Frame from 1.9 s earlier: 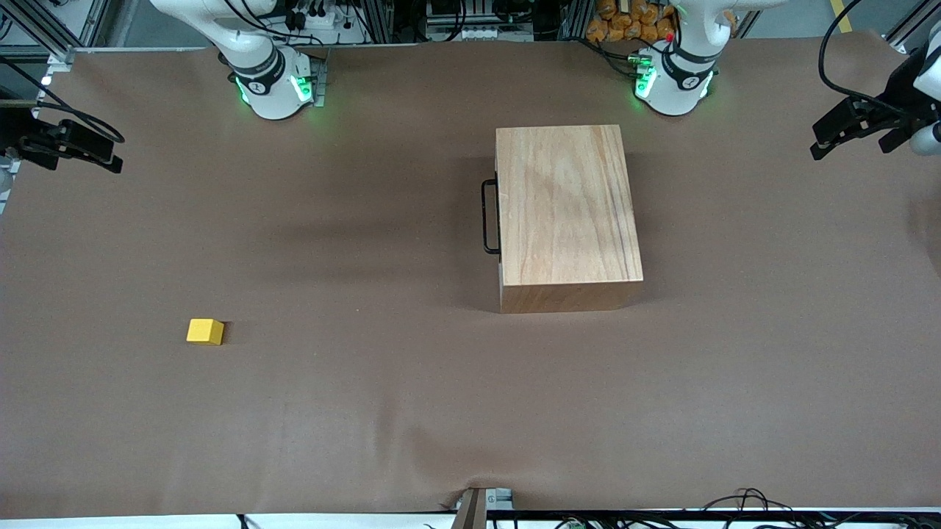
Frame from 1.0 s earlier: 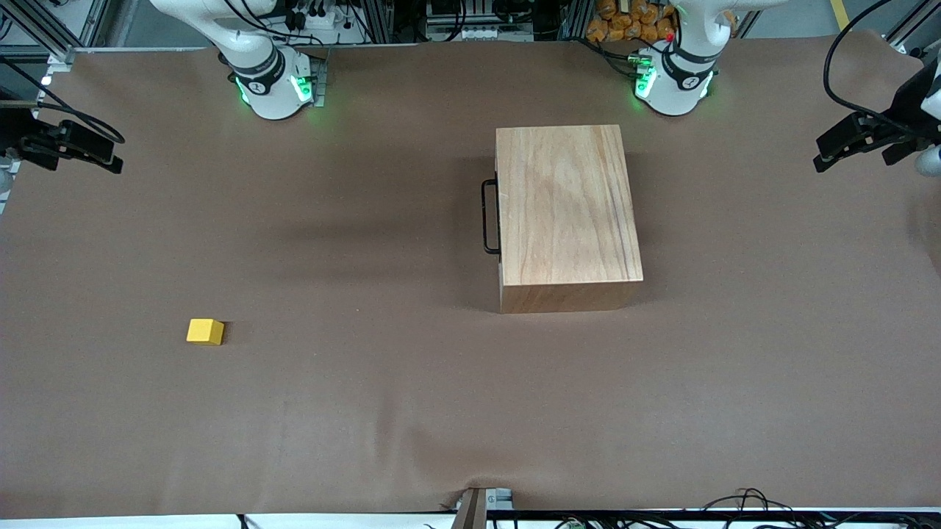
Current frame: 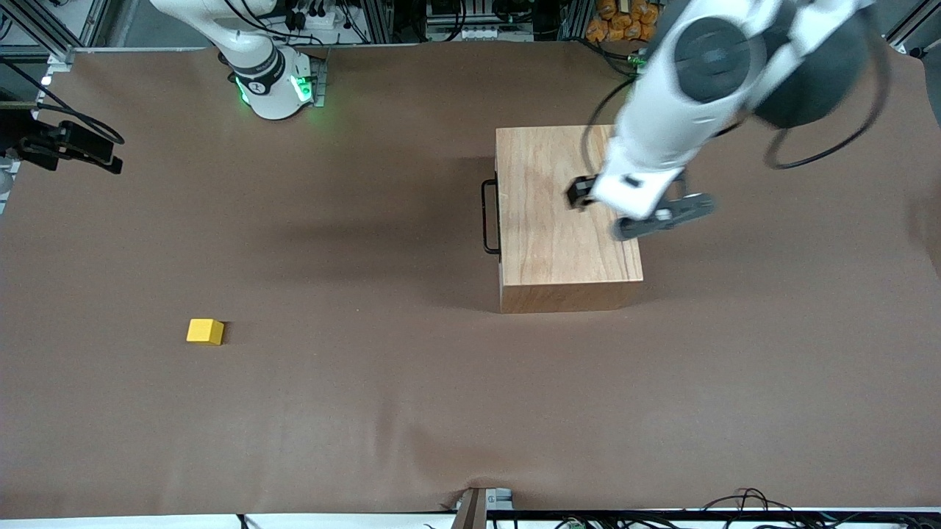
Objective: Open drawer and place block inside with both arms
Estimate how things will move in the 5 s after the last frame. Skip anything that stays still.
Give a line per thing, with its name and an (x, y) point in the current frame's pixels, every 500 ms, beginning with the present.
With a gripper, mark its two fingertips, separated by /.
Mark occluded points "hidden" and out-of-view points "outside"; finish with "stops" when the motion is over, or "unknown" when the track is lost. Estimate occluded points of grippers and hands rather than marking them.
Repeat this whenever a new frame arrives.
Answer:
wooden drawer with black handle: (556, 220) (556, 220) (556, 220) (556, 220) (556, 220) (556, 220) (553, 220) (549, 220) (543, 220) (536, 220) (527, 220)
robot's left gripper: (580, 206)/(633, 190) (465, 225)/(513, 212) (432, 223)/(476, 213) (455, 226)/(494, 216) (459, 226)/(493, 216) (457, 225)/(490, 216) (466, 225)/(484, 220) (451, 229)/(479, 222) (435, 232)/(473, 225) (424, 235)/(463, 227) (410, 235)/(450, 229)
robot's right gripper: (59, 165)/(118, 168) (59, 165)/(118, 168) (59, 165)/(118, 168) (58, 165)/(117, 168) (58, 165)/(117, 168) (58, 165)/(117, 168) (58, 164)/(117, 167) (68, 174)/(125, 177) (102, 200)/(155, 204) (118, 235)/(168, 241) (99, 295)/(145, 303)

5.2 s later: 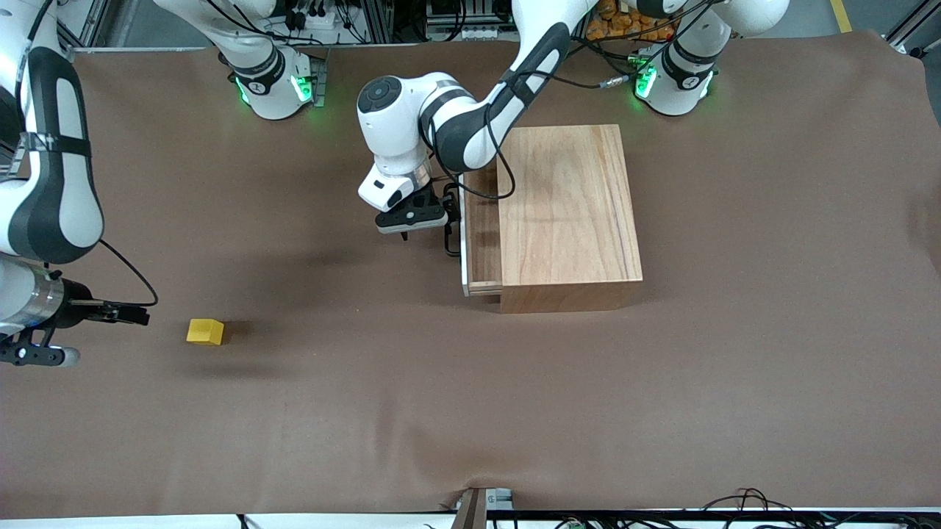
yellow block: (206, 332) (206, 332) (206, 332) (204, 334) (173, 339) (204, 335) (237, 331) (269, 326) hidden hidden (467, 237)
wooden drawer with black handle: (522, 220) (510, 220) (494, 220) stops
robot's left gripper: (405, 236)/(446, 230) (394, 236)/(435, 231) (378, 236)/(420, 232) (379, 234)/(423, 227) (445, 233)/(498, 216) (608, 244)/(662, 216) (767, 187)/(835, 167) (873, 168)/outside (909, 146)/outside (875, 151)/outside (868, 166)/(940, 170)
robot's right gripper: (97, 315)/(143, 320) (158, 324)/(197, 327) (179, 334)/(215, 338) (191, 336)/(212, 339) (159, 342)/(182, 345) (143, 355)/(170, 357) (180, 355)/(206, 357) (260, 329)/(287, 330) (391, 267)/(419, 265) (458, 221)/(484, 218) (447, 223)/(486, 220)

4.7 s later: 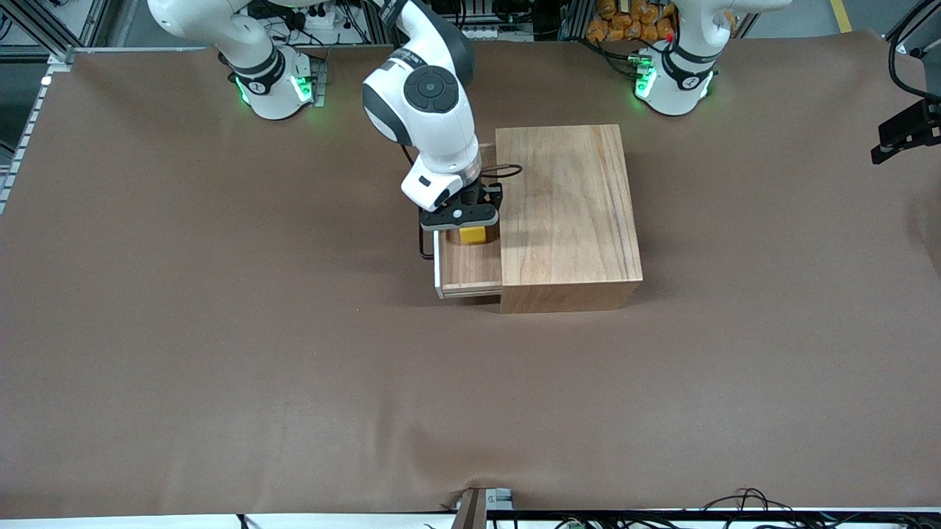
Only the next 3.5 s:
robot's left gripper: (877, 158)/outside (850, 174)/(922, 180) (786, 188)/(849, 190) (807, 175)/(872, 173) (800, 172)/(863, 172) (807, 162)/(871, 160) (808, 161)/(872, 159) (829, 161)/(894, 157)
robot's right gripper: (456, 221)/(484, 218) (434, 226)/(479, 223) (338, 252)/(387, 249) (202, 278)/(253, 276) (134, 231)/(188, 230) (101, 204)/(156, 203) (83, 192)/(139, 192) (78, 187)/(136, 186)

